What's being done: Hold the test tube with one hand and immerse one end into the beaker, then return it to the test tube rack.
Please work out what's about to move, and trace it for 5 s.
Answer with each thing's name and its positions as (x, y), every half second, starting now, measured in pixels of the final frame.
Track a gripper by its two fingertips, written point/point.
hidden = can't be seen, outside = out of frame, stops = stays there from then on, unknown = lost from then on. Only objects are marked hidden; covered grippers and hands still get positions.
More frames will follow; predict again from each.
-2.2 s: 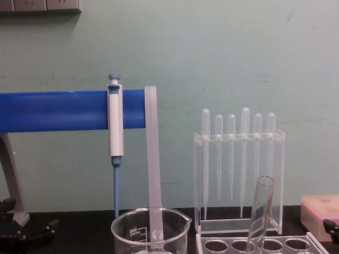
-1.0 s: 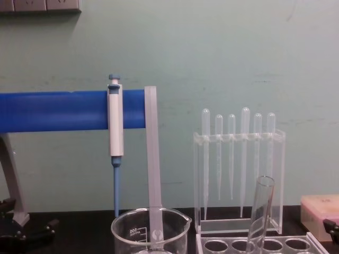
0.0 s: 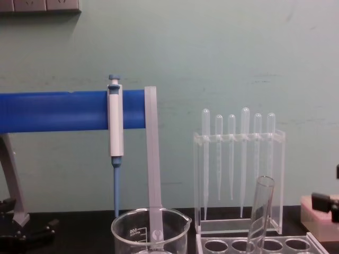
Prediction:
glass test tube: (256, 239) (256, 239) (256, 239) (256, 239) (256, 239) (256, 237) (257, 230) (251, 208) (222, 162) (193, 115) (164, 137)
robot's right gripper: (316, 200)/outside (297, 251)/(298, 205) (262, 245)/(264, 199) (248, 238)/(251, 194) (248, 234)/(251, 196) (249, 222)/(250, 204) (251, 217)/(252, 207) (255, 181)/(256, 173) (248, 133)/(249, 128) (187, 81)/(189, 78) (158, 102)/(160, 99)

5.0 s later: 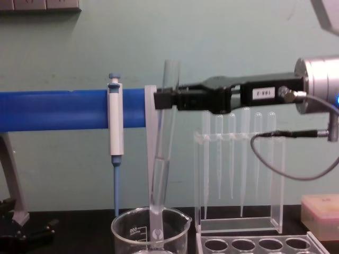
glass test tube: (164, 137) (159, 179) (159, 206) (158, 219) (155, 221) stops
robot's right gripper: (158, 102)/(160, 99) (153, 145)/(155, 140) (150, 177)/(152, 171) (149, 192)/(152, 185) (146, 194)/(148, 187) stops

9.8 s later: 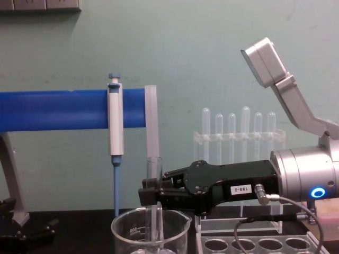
glass test tube: (153, 223) (153, 223) (153, 223) (153, 223) (153, 223) (154, 196) (162, 141) (197, 122) (251, 143) (241, 172) (247, 180)
robot's right gripper: (144, 196)/(146, 189) (144, 196)/(146, 189) (144, 196)/(146, 189) (144, 196)/(146, 189) (144, 196)/(146, 189) (145, 167)/(147, 160) (154, 108)/(157, 102) (193, 87)/(194, 81) (245, 109)/(246, 102) (236, 140)/(237, 133) (241, 148)/(242, 141)

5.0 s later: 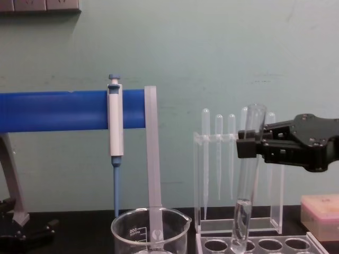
glass test tube: (247, 180) (256, 189) (257, 202) (257, 216) (259, 226) (257, 231) (256, 231) (254, 237) (253, 239) stops
robot's right gripper: (241, 148)/(242, 141) (251, 159)/(252, 151) (250, 175)/(252, 168) (250, 191)/(251, 183) (252, 203)/(254, 194) (249, 207)/(251, 198) (250, 207)/(251, 198) (245, 220)/(251, 188) (235, 165)/(245, 127) (277, 148)/(309, 123) (274, 183)/(311, 162)

